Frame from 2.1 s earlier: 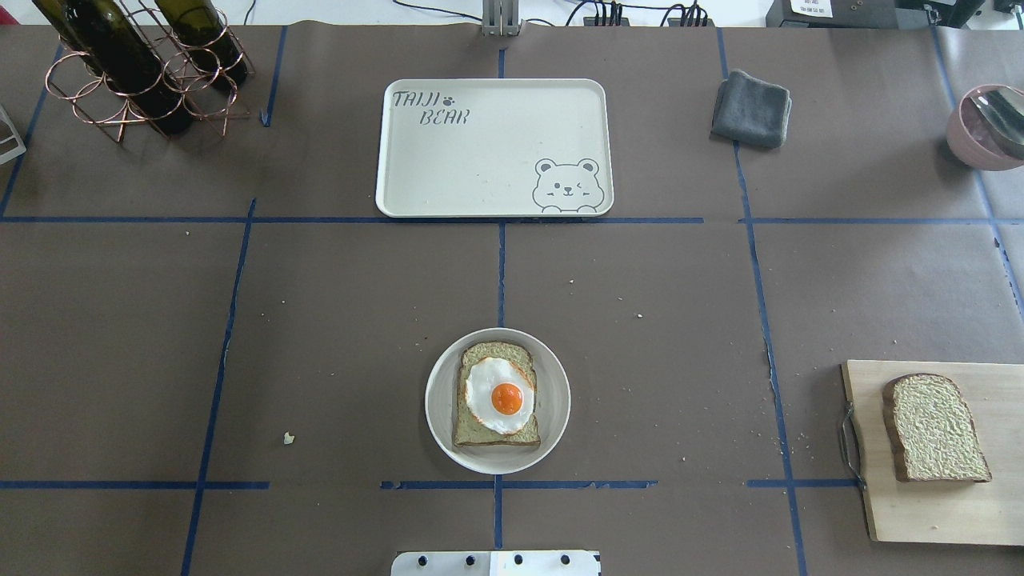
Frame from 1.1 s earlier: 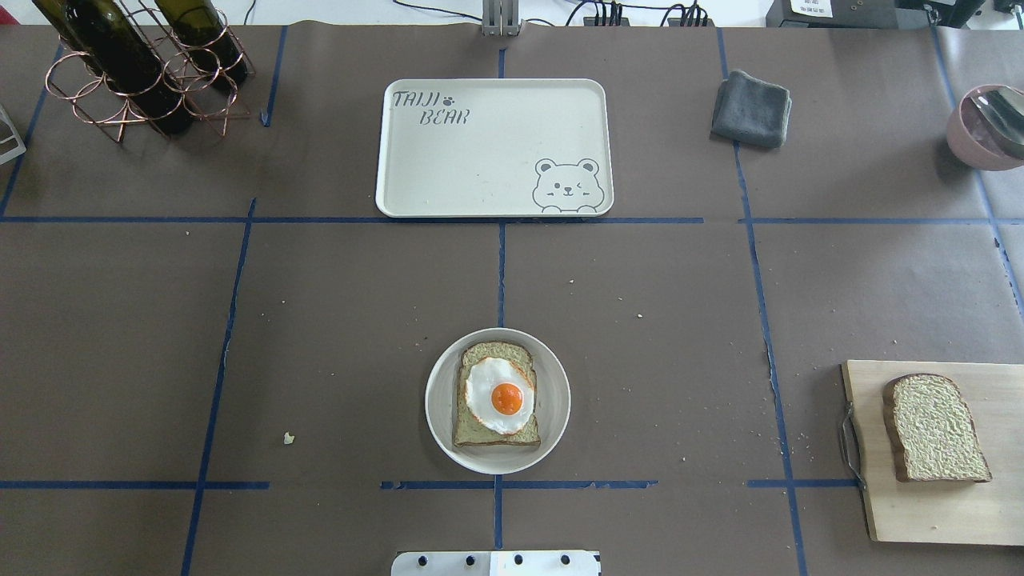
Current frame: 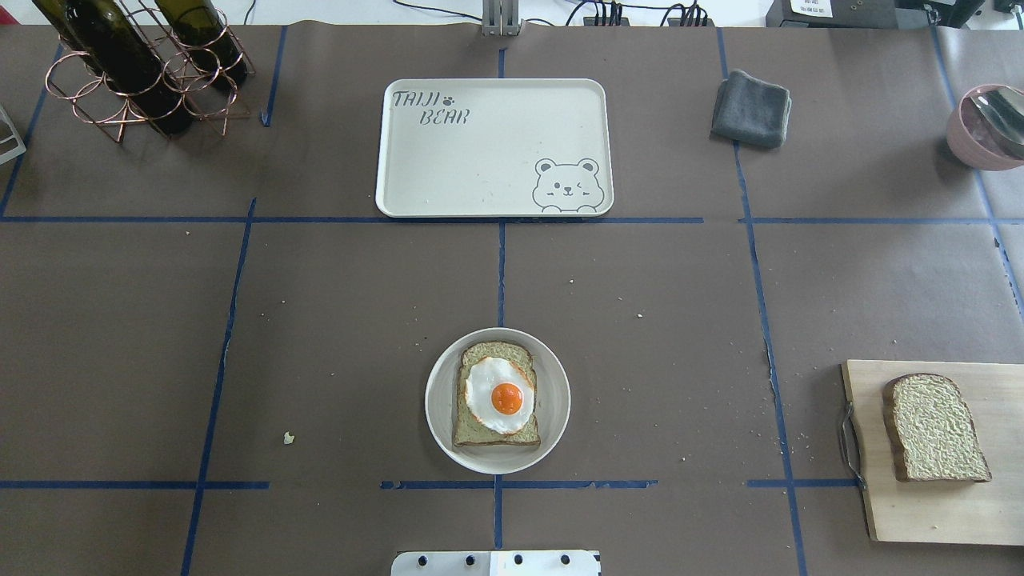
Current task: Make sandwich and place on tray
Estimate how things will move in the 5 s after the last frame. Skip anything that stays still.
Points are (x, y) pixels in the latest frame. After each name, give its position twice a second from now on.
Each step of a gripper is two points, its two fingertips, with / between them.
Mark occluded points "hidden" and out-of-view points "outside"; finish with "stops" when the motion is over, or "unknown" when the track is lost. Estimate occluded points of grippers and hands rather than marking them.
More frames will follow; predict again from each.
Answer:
plain bread slice: (934, 427) (934, 427) (934, 427) (934, 427) (934, 427) (925, 429) (896, 426) (798, 392) (639, 356) (537, 378) (508, 379)
robot's right gripper: (1016, 324)/outside (962, 367)/(1006, 366) (945, 396)/(979, 393) (938, 412)/(966, 409) (944, 416)/(958, 414) (946, 415)/(951, 414) (918, 409)/(920, 408) (813, 362)/(815, 362) (652, 333)/(655, 333) (563, 363)/(567, 363) (537, 364)/(540, 364)

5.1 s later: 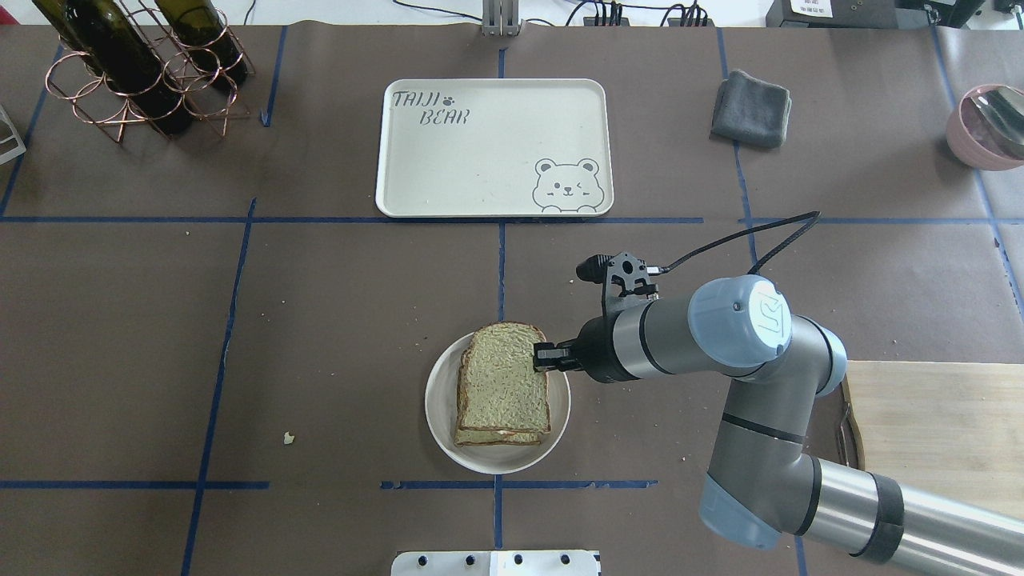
robot's left gripper: outside outside outside outside outside outside outside (56, 216)/(97, 244) (217, 297)/(267, 303) (347, 349)/(375, 343) (403, 381)/(430, 375)
robot's right gripper: (535, 365)/(538, 365) (531, 369)/(535, 369) (516, 362)/(532, 362) (529, 311)/(584, 317) (629, 245)/(691, 245) (806, 207)/(866, 193) outside outside outside stops

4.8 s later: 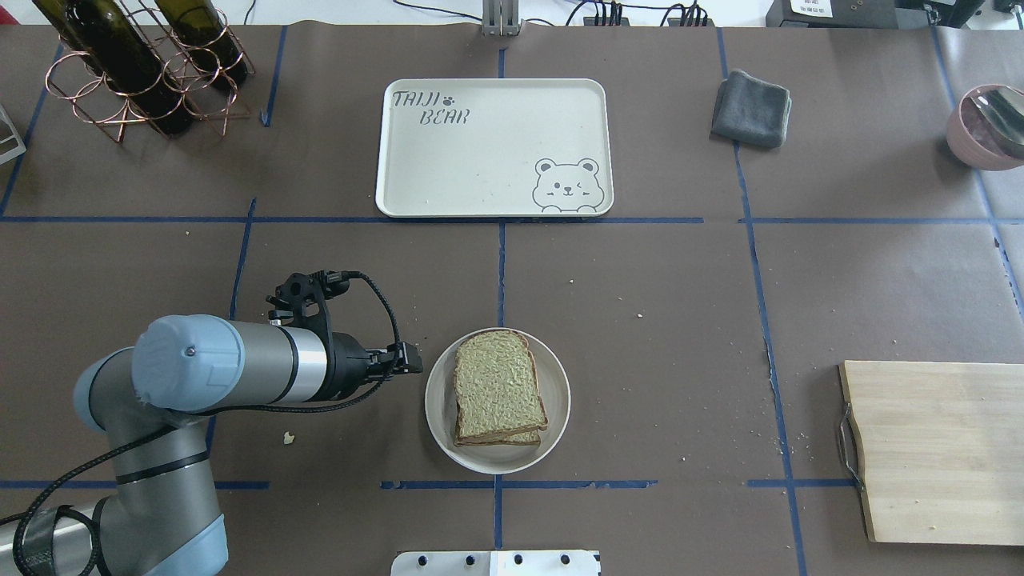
plain bread slice: (498, 386) (498, 386) (498, 386) (502, 384) (509, 380) (503, 325) (510, 183) (510, 123) (504, 116) stops
round white plate: (498, 400) (498, 400) (498, 400) (501, 398) (507, 396) (501, 342) (505, 205) (506, 145) (501, 139) stops
bread slice with fried egg: (496, 395) (496, 395) (496, 395) (499, 394) (505, 391) (499, 340) (505, 203) (506, 145) (501, 138) stops
robot's left gripper: (390, 368)/(418, 361) (414, 392)/(439, 387) (427, 403)/(447, 398) (441, 417)/(446, 416) (445, 409)/(448, 408) (436, 328)/(439, 327) (446, 206)/(449, 205) (451, 149)/(453, 148) (444, 149)/(448, 148) (411, 132)/(448, 123) (311, 119)/(368, 122)

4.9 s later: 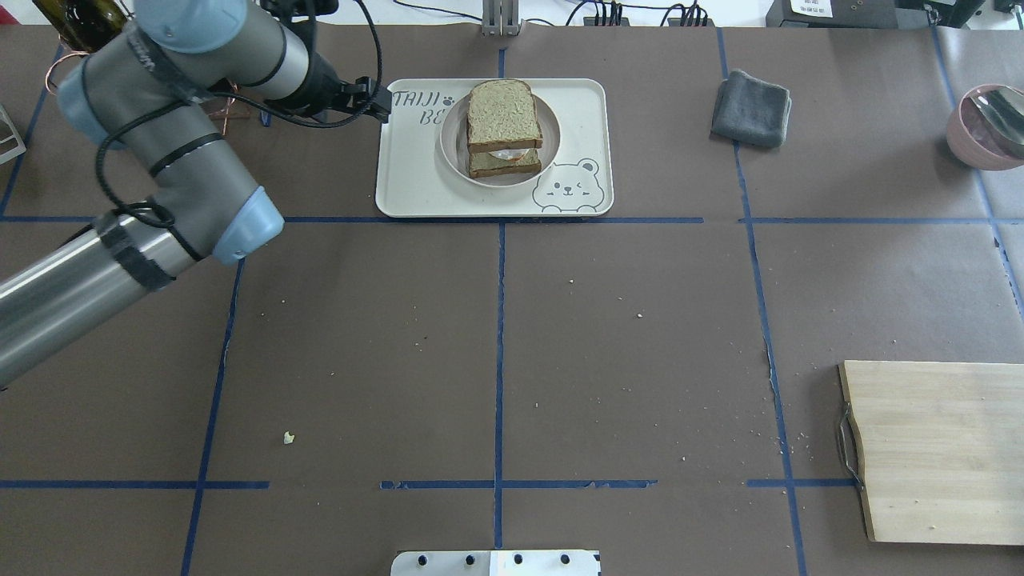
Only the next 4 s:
robot's left gripper: (327, 119)/(383, 119) (122, 123)/(185, 150) outside outside outside outside outside outside outside

